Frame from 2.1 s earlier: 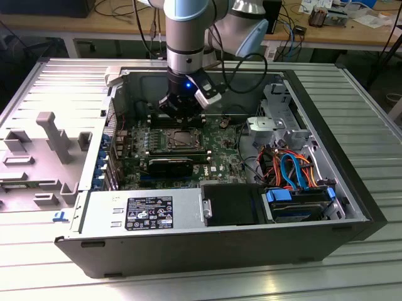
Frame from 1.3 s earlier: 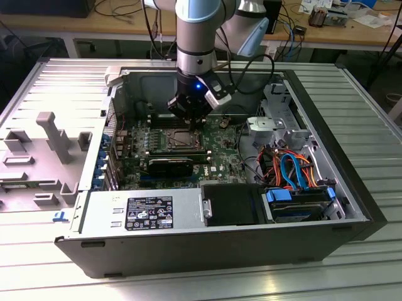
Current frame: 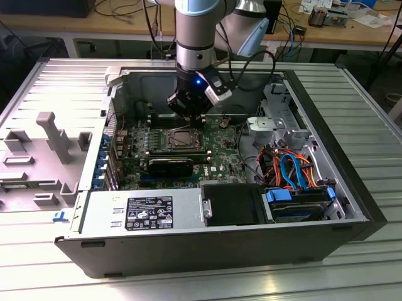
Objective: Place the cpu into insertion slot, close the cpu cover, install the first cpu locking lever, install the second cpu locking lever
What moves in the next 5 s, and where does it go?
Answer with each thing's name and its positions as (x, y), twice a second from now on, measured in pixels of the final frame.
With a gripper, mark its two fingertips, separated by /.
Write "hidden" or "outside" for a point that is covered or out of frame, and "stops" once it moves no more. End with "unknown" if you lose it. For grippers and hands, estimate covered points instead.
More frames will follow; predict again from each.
gripper: (192, 126)/(191, 126) (190, 125)/(190, 125) (183, 124)/(182, 124) (175, 123)/(174, 123) (172, 123)/(172, 123) (171, 123)/(170, 123) (171, 125)/(170, 125) (172, 127)/(171, 127) (174, 128)/(174, 128) (177, 130)/(177, 130) (180, 130)/(180, 130)

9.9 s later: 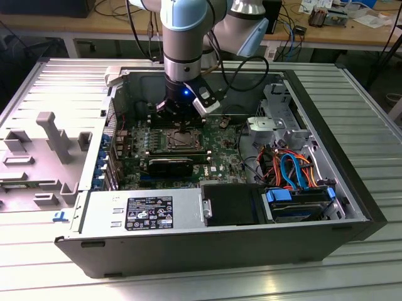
smartphone: hidden hidden hidden hidden hidden hidden hidden hidden hidden (389, 295) (367, 296)

